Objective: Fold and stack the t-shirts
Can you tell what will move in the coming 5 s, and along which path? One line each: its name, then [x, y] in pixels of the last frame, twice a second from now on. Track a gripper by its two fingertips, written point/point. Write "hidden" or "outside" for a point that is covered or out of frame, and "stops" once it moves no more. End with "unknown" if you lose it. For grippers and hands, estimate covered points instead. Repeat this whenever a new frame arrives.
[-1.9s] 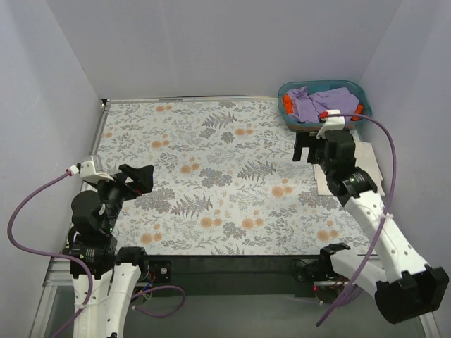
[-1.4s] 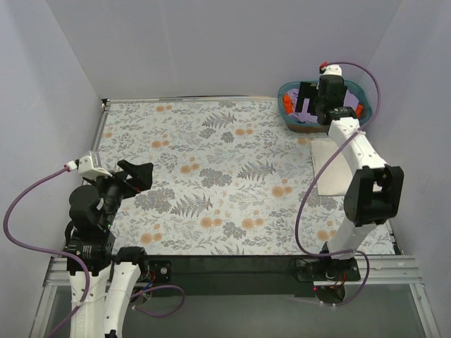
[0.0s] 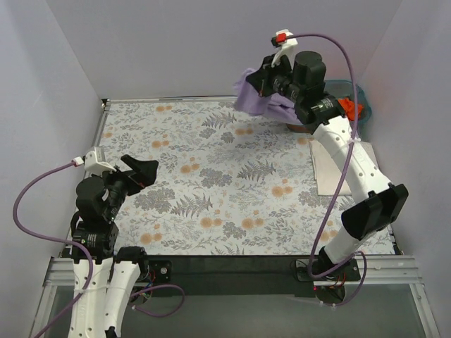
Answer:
purple t-shirt: [272, 101] [242, 137] [251, 149] [269, 154] [236, 185] stops
robot's left gripper: [136, 170]/[157, 160] [136, 170]/[156, 163] [138, 171]/[158, 163] [142, 171]/[161, 163] [157, 191]/[172, 176] [154, 193]/[171, 175] [127, 192]/[143, 173] [122, 197]/[138, 180] [124, 195]/[135, 184] [130, 192]/[137, 185] [139, 194]/[140, 193]
robot's right gripper: [247, 77]/[248, 77] [219, 104]/[220, 103] [269, 79]/[271, 78] [207, 134]/[210, 132] [214, 163]/[230, 152] [260, 192]/[283, 187] [271, 197]/[293, 193] [273, 201]/[295, 196] [274, 202]/[295, 198] [274, 204]/[296, 201] [276, 206]/[298, 205]

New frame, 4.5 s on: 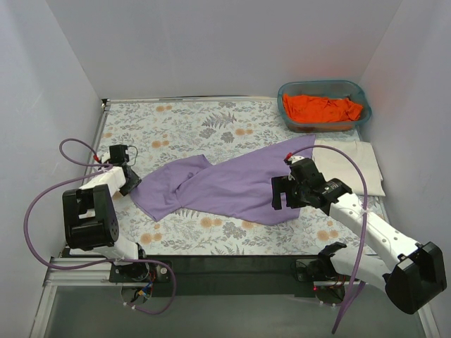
robot's left gripper: [130, 192]/[137, 186] [139, 195]/[141, 193] [137, 190]/[138, 188] [134, 185]/[135, 183] [137, 184]/[139, 183] stops
robot's right gripper: [274, 204]/[296, 201] [276, 207]/[298, 206] [285, 218]/[292, 218] [277, 180]/[284, 180] [274, 189]/[293, 188] [275, 180]/[291, 186] [275, 183]/[289, 190] [272, 180]/[286, 186] [270, 170]/[282, 176] [274, 179]/[285, 185] [277, 181]/[288, 187]

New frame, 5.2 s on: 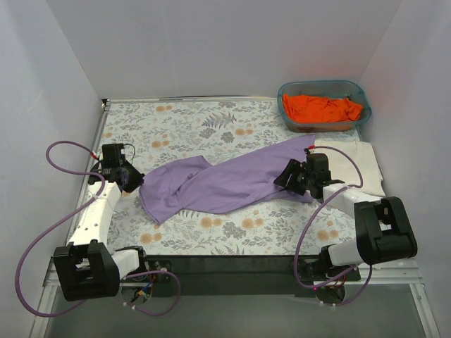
purple t-shirt: [230, 180] [230, 180] [230, 180] [230, 180] [231, 180] [231, 180] [236, 183] [241, 186] stops
robot's left gripper: [141, 183]/[142, 181] [142, 184]/[143, 183] [142, 184]/[144, 183] [142, 184]/[144, 183] [142, 184]/[144, 183] [142, 184]/[144, 183] [141, 183]/[142, 182] [144, 186]/[146, 185] [147, 185]/[149, 184] [150, 185]/[152, 184] [153, 185]/[154, 183]
robot's right gripper: [275, 181]/[286, 186] [277, 179]/[288, 185] [276, 176]/[284, 181] [281, 174]/[288, 178] [280, 179]/[287, 183] [283, 182]/[284, 182] [299, 193]/[300, 193] [302, 224]/[313, 229] [302, 225]/[314, 232] [297, 226]/[310, 232] [296, 227]/[305, 231]

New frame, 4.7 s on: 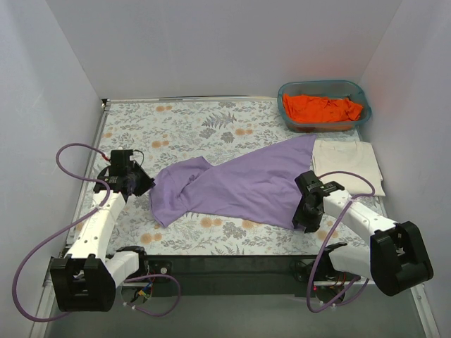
purple t-shirt: [242, 186] [242, 186] [237, 168] [219, 134] [204, 139] [212, 158] [216, 134] [199, 107] [186, 167] [213, 186] [219, 181]
robot's left gripper: [152, 185]/[154, 183] [151, 182]/[153, 180] [131, 130]/[132, 128] [81, 71]/[82, 68] [20, 69]/[22, 66] [100, 38]/[103, 36] [120, 37]/[122, 36] [27, 53]/[30, 51] outside [134, 74]/[136, 73] [145, 104]/[146, 103]
robot's right gripper: [296, 227]/[305, 231] [299, 225]/[300, 226] [301, 137]/[303, 137] [322, 94]/[323, 94] [351, 94]/[354, 94] [313, 89]/[315, 89] [307, 83]/[309, 82] [341, 86]/[344, 85] [340, 90]/[342, 89] [302, 108]/[304, 108] [298, 126]/[300, 125]

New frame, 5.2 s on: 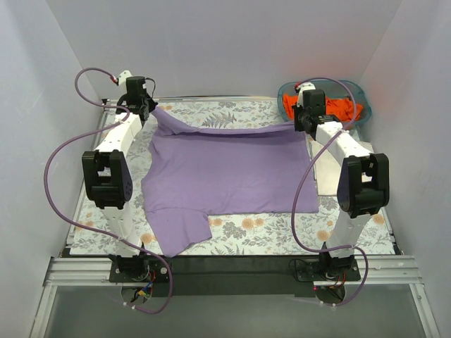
robot's left gripper: [148, 105]/[150, 104] [145, 110]/[146, 108] [145, 134]/[146, 132] [146, 149]/[147, 147] [149, 181]/[152, 167] [141, 152]/[155, 136] [148, 143]/[159, 133] [151, 142]/[153, 140] [142, 140]/[143, 139] stops
robot's right gripper: [299, 124]/[301, 123] [302, 122]/[303, 122] [305, 126]/[307, 126] [306, 134]/[308, 134] [299, 152]/[315, 155] [283, 146]/[297, 149] [277, 150]/[290, 152] [278, 152]/[291, 154] [286, 152]/[299, 155] [288, 141]/[300, 143] [292, 146]/[296, 147]

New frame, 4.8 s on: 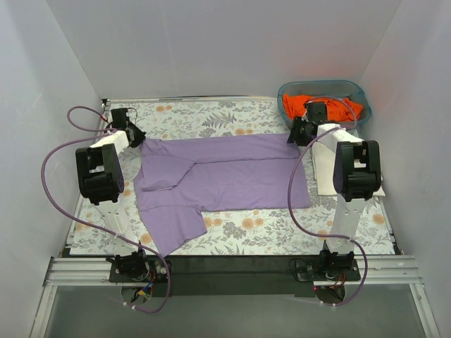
robot's left gripper: [142, 140]/[144, 138] [136, 146]/[137, 144] [132, 146]/[138, 136] [123, 157]/[132, 140] [139, 180]/[152, 165] [171, 179]/[189, 176] [170, 176]/[184, 177] [169, 178]/[181, 180] [166, 177]/[177, 179] [153, 166]/[164, 167] [150, 151]/[164, 150]
robot's right gripper: [289, 142]/[298, 144] [297, 148]/[298, 149] [299, 150]/[302, 151] [283, 143]/[290, 144] [290, 154]/[297, 155] [286, 153]/[304, 156] [283, 165]/[303, 168] [283, 164]/[305, 167] [282, 166]/[303, 169] stops

